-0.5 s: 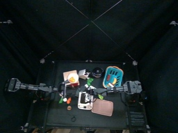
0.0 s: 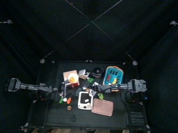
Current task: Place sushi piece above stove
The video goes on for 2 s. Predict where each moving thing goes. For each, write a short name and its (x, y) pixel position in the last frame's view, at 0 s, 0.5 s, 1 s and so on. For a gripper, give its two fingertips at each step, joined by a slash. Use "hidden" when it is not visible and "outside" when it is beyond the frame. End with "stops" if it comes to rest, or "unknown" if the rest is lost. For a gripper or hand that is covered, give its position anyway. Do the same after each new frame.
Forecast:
right gripper: (89, 84)/(86, 91) (94, 80)/(91, 86) stops

